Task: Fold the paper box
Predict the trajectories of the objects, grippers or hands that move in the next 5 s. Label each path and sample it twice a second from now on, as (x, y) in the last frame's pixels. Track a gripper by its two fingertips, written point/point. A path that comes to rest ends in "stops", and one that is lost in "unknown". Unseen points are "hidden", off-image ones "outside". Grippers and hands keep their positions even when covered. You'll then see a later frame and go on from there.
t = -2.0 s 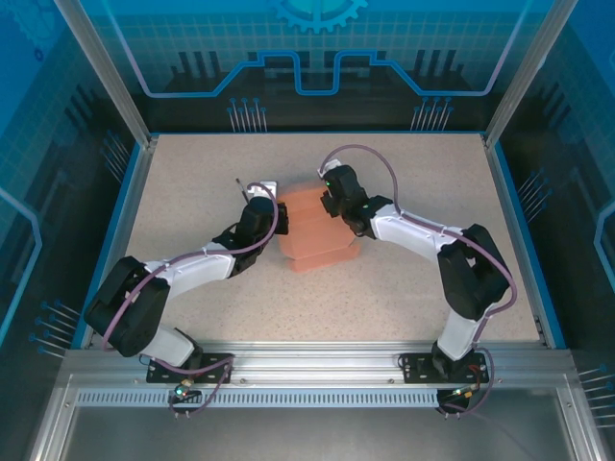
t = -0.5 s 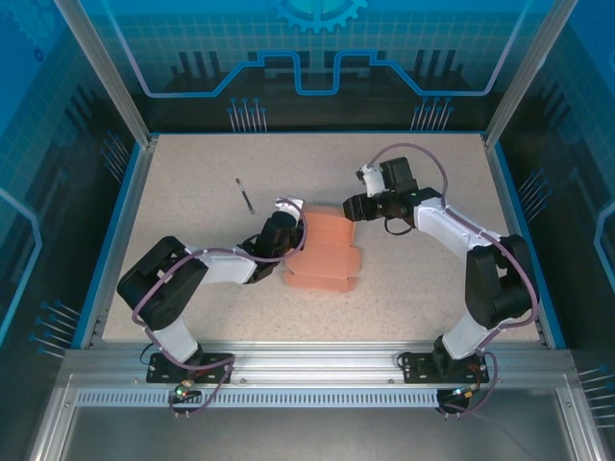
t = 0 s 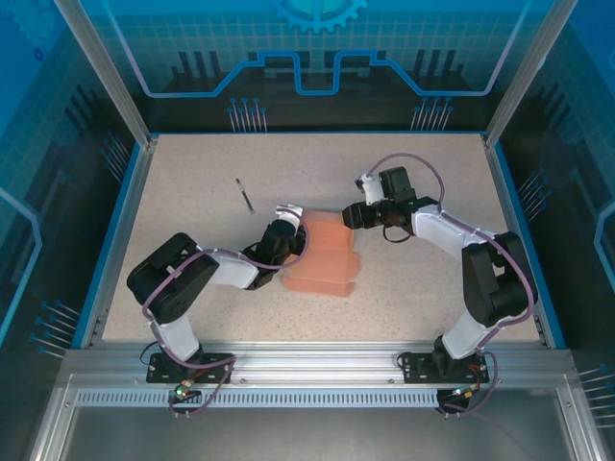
salmon-pink paper box: (322, 253) (322, 253) (318, 242) (307, 240) (307, 246) (313, 244) (316, 243) (316, 242) (316, 241) (325, 227) (335, 212)
robot's left gripper: (296, 223)/(298, 224) (296, 223)/(297, 224) (294, 212)/(296, 212) (286, 217)/(288, 218) (288, 231)/(289, 231) (294, 227)/(301, 231) (295, 222)/(307, 228) (281, 190)/(299, 195) (248, 196)/(268, 197) (242, 197)/(262, 195) (244, 203)/(264, 201)
robot's right gripper: (345, 218)/(357, 214) (345, 216)/(359, 213) (355, 197)/(371, 192) (357, 199)/(373, 194) (354, 203)/(371, 198) (353, 207)/(370, 202) (350, 215)/(366, 211) (327, 223)/(342, 216) (316, 221)/(330, 213) (358, 217)/(374, 216) (363, 214)/(379, 214)

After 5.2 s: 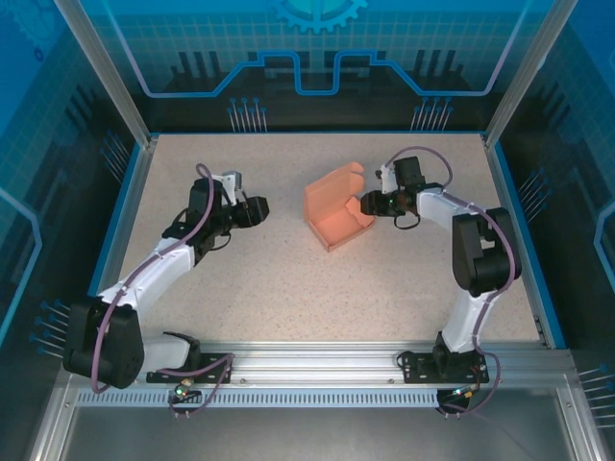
salmon-pink paper box: (338, 206) (336, 210) (334, 213) (331, 215) (327, 213) (324, 211) (326, 213) (328, 215) (324, 216) stops
robot's left gripper: (246, 207)/(265, 204) (249, 208)/(267, 206) (252, 210)/(270, 208) (253, 209)/(272, 208) (254, 210)/(272, 208) (256, 211)/(274, 209) (257, 212)/(276, 211) (258, 213)/(276, 212) (248, 215)/(268, 211) (233, 197)/(254, 189) (237, 193)/(256, 188)
robot's right gripper: (362, 207)/(374, 208) (360, 210)/(365, 209) (356, 218)/(361, 217) (355, 221)/(361, 220) (353, 224)/(356, 223) (352, 224)/(354, 224) (354, 224)/(360, 223) (349, 225)/(362, 223) (342, 233)/(355, 232) (344, 231)/(359, 229) (350, 225)/(366, 223)

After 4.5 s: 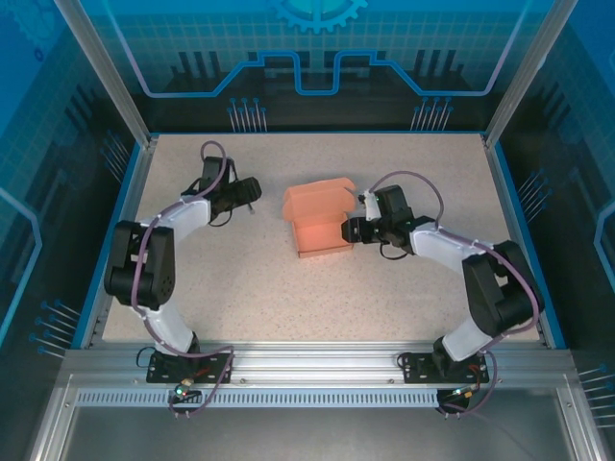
black pen: (245, 196) (245, 196) (245, 196) (245, 196) (245, 197) (244, 200) (256, 199) (278, 194) (314, 214) hidden hidden
robot's left gripper: (233, 197)/(254, 190) (237, 193)/(256, 188) (238, 198)/(254, 195) (240, 199)/(252, 197) (242, 200)/(250, 199) (243, 201)/(247, 200) (237, 198)/(240, 198) (258, 191)/(261, 192) (313, 228)/(315, 231) (324, 229)/(327, 232) (317, 232)/(319, 235)
robot's right gripper: (344, 231)/(358, 229) (350, 225)/(366, 223) (349, 227)/(365, 224) (348, 229)/(364, 225) (348, 230)/(364, 226) (347, 230)/(364, 226) (348, 230)/(365, 226) (353, 218)/(370, 213) (366, 218)/(384, 215) (373, 221)/(391, 218) (372, 222)/(391, 219)

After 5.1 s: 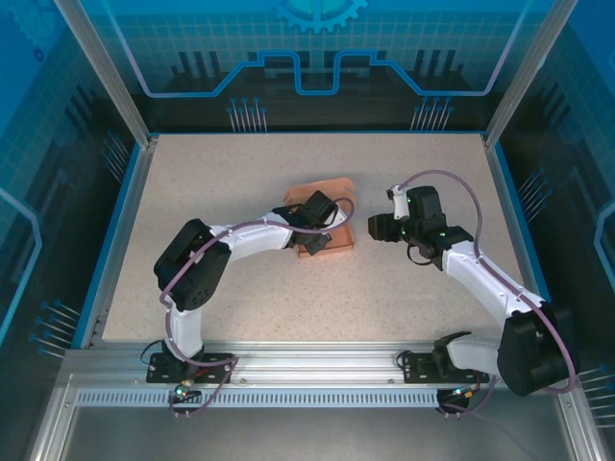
robot's left gripper: (316, 233)/(318, 236) (315, 232)/(319, 238) (310, 218)/(319, 228) (269, 205)/(296, 217) (246, 204)/(280, 207) (236, 205)/(269, 205) (251, 215)/(279, 217) (267, 213)/(284, 217) (278, 208)/(287, 210) (285, 209)/(288, 210) (284, 204)/(284, 204)
robot's right gripper: (372, 222)/(390, 219) (371, 223)/(390, 220) (362, 225)/(381, 221) (371, 206)/(398, 202) (379, 198)/(416, 196) (373, 200)/(407, 196) (351, 208)/(373, 198) (349, 200)/(361, 193) (348, 194)/(354, 191) (347, 196)/(349, 194) (343, 194)/(343, 194)

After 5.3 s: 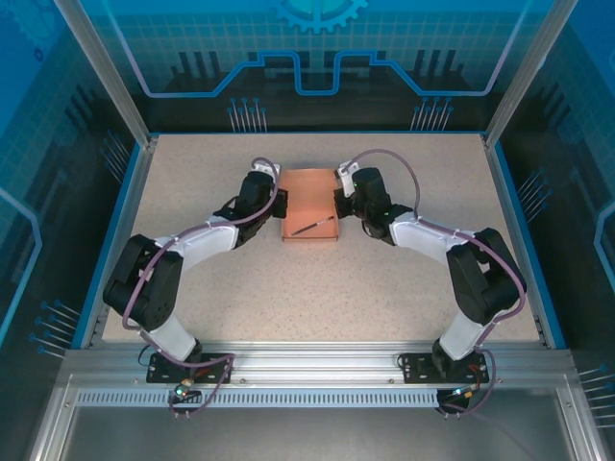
salmon-pink paper box: (309, 205) (309, 200) (311, 203) (311, 209) (311, 216) (309, 224) stops
robot's left gripper: (279, 193)/(280, 193) (279, 189)/(280, 189) (279, 195)/(280, 195) (280, 204)/(280, 203) (282, 212)/(283, 212) (280, 225)/(283, 225) (271, 226)/(288, 225) (268, 216)/(292, 217) (288, 186)/(307, 187) (302, 205)/(316, 205) (302, 215)/(315, 215)
robot's right gripper: (339, 190)/(339, 190) (335, 184)/(335, 184) (333, 185)/(333, 185) (332, 192)/(333, 192) (334, 202)/(335, 201) (334, 214)/(335, 214) (335, 214)/(335, 214) (335, 214)/(335, 214) (333, 215)/(334, 215) (334, 215)/(334, 215) (335, 221)/(343, 219)

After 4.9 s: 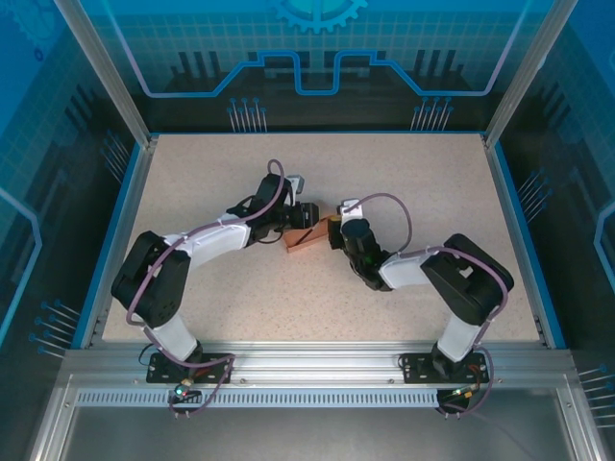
robot's left gripper: (302, 213)/(316, 213) (301, 221)/(315, 221) (301, 225)/(314, 225) (301, 226)/(314, 226) (288, 210)/(306, 210) (275, 202)/(295, 198) (286, 224)/(300, 221) (290, 221)/(302, 219) stops
robot's right gripper: (333, 218)/(340, 217) (341, 219)/(353, 216) (329, 210)/(343, 206) (328, 220)/(341, 218) (331, 212)/(347, 208) (332, 237)/(349, 231) (341, 236)/(358, 232) (336, 238)/(351, 238) (329, 242)/(341, 244) (329, 237)/(333, 239) (329, 233)/(330, 234)

